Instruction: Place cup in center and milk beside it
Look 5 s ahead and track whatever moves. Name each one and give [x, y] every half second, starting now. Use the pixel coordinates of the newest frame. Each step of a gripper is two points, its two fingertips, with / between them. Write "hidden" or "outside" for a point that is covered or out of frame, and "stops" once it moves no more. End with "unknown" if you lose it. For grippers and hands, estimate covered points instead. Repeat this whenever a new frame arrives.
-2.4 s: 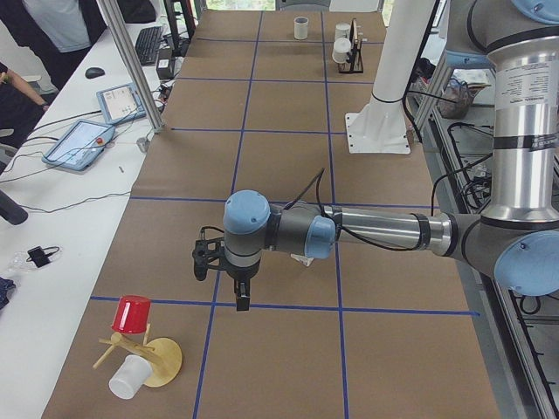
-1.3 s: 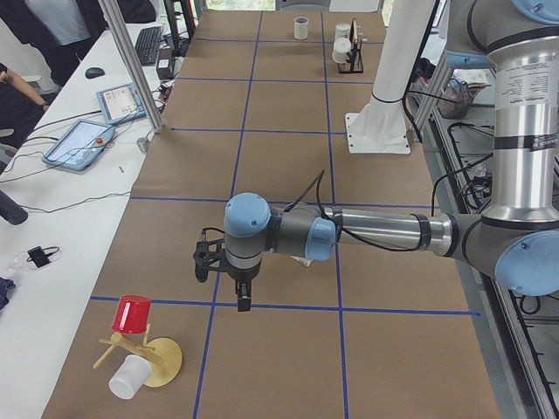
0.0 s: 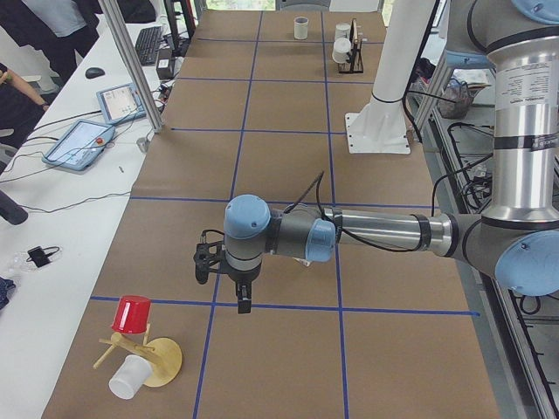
robot's right gripper: [286, 4]/outside [285, 4]/outside [285, 4]/outside [286, 6]/outside [286, 7]/outside [288, 9]/[290, 3] [300, 14]/[301, 8] [303, 17]/[304, 10] [303, 18]/[306, 12] [305, 20]/[308, 15] [302, 23]/[306, 18]

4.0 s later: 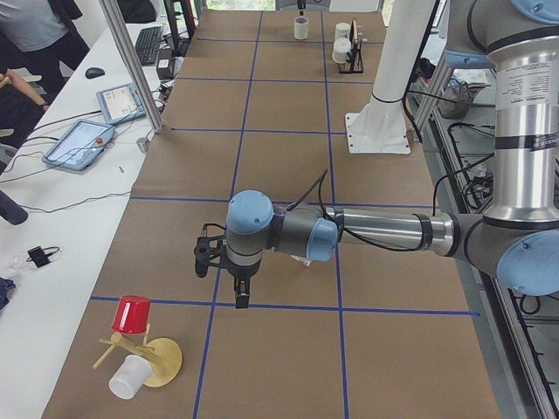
white cup: [300, 28] [300, 29] [300, 29] [300, 30] [293, 27] [277, 30] [253, 39] [230, 49] [231, 78] [232, 107] [233, 116]
robot's right gripper: [304, 18]/[306, 12] [305, 21]/[308, 15] [302, 23]/[306, 18] [303, 25]/[305, 22] [300, 25]/[302, 23] [281, 15]/[282, 15] [248, 11]/[249, 10] [233, 46]/[233, 42] [234, 84]/[235, 81] [236, 106]/[239, 102] [240, 110]/[243, 106]

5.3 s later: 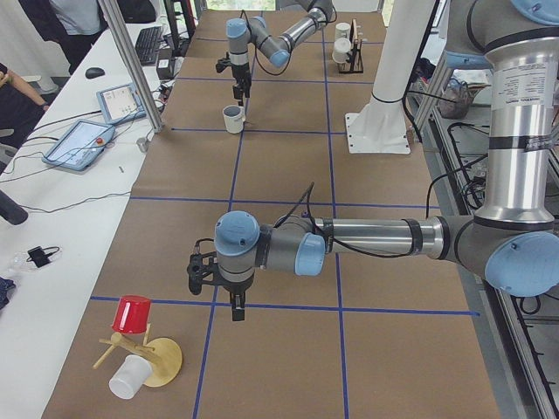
blue and white milk carton: hidden hidden hidden [307, 241] [307, 241] [307, 241] [307, 240] [307, 239] [307, 239] [297, 222] [267, 182]
robot's left gripper: [237, 313]/[237, 280] [230, 280]/[232, 248] [247, 241]/[253, 213] [278, 241]/[288, 216] [290, 230]/[301, 207] [296, 233]/[306, 210] [300, 235]/[310, 213] [303, 240]/[313, 218] [306, 238]/[312, 222] [303, 221]/[307, 209] [262, 173]/[265, 162]
robot's right gripper: [242, 107]/[247, 100] [235, 85]/[243, 77] [235, 58]/[241, 52] [237, 48]/[241, 42] [238, 47]/[242, 40] [239, 48]/[243, 41] stops

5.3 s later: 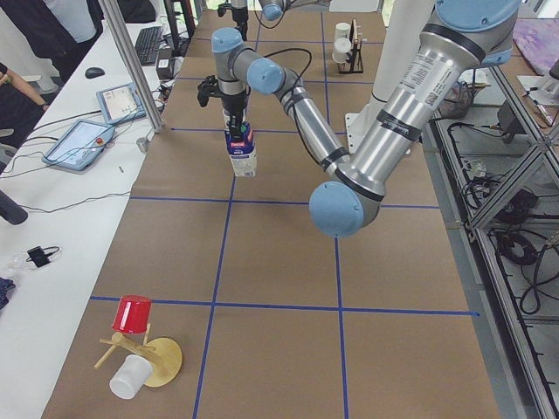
blue and white milk carton: [241, 151] [232, 132] [229, 124] stops
robot's left gripper: [239, 142]/[240, 133] [228, 120]/[229, 112] [227, 114]/[227, 106] [229, 116]/[229, 108] [229, 112]/[229, 99] [228, 118]/[230, 101] [233, 200]/[242, 179] [239, 278]/[245, 250] [249, 309]/[251, 279] [255, 319]/[257, 287] [257, 318]/[258, 286]
robot's right gripper: [242, 51]/[246, 44] [242, 50]/[245, 43] [242, 50]/[245, 42] [241, 50]/[245, 42] [241, 49]/[244, 42] [243, 39]/[242, 32] [248, 23]/[248, 15] [262, 8]/[264, 2] [272, 7]/[274, 1] stops

